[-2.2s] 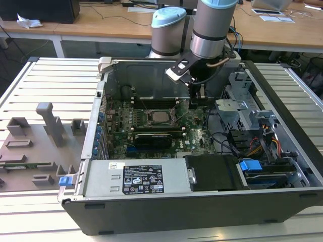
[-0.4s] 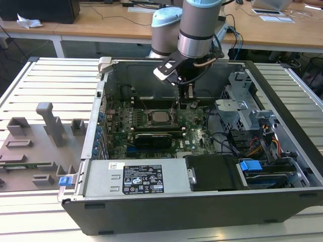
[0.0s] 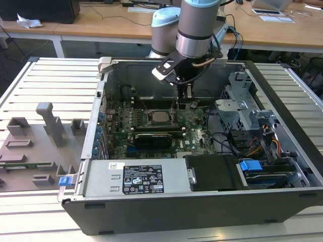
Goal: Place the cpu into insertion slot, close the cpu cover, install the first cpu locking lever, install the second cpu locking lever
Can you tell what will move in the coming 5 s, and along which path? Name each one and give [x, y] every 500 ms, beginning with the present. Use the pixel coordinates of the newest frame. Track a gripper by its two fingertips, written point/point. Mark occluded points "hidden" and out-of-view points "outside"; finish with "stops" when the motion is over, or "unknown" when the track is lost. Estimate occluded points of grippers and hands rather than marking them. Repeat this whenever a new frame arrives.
metal CPU socket cover: [171, 112] [168, 113] [163, 115] stops
thin metal CPU locking lever: [172, 114] [170, 114] [168, 114] [165, 114] [163, 115] [161, 116] [159, 116] stops
gripper: [181, 108]/[181, 108] [179, 108]/[179, 108] [177, 108]/[177, 108] [171, 108]/[171, 108] [165, 108]/[165, 108] [160, 109]/[160, 108] [157, 109]/[157, 108] [154, 109]/[154, 108] [152, 109]/[152, 109] [151, 109]/[151, 109] [151, 113]/[151, 113]

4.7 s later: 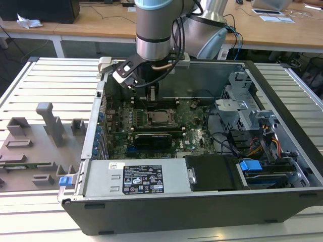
gripper: [151, 111]/[151, 111] [151, 114]/[151, 114] [151, 116]/[151, 116] [151, 117]/[151, 116] [152, 117]/[152, 117] [156, 117]/[156, 117] [157, 114]/[157, 114] [158, 107]/[158, 107] [158, 102]/[158, 102] [158, 101]/[158, 101] [158, 99]/[158, 99]

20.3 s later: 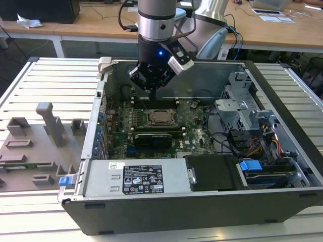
gripper: [152, 99]/[152, 99] [148, 99]/[148, 99] [144, 99]/[144, 99] [142, 99]/[141, 99] [139, 98]/[138, 98] [137, 98]/[136, 98] [136, 98]/[136, 98] [136, 99]/[136, 99] [135, 97]/[135, 97] [133, 96]/[132, 96] [135, 95]/[135, 95]

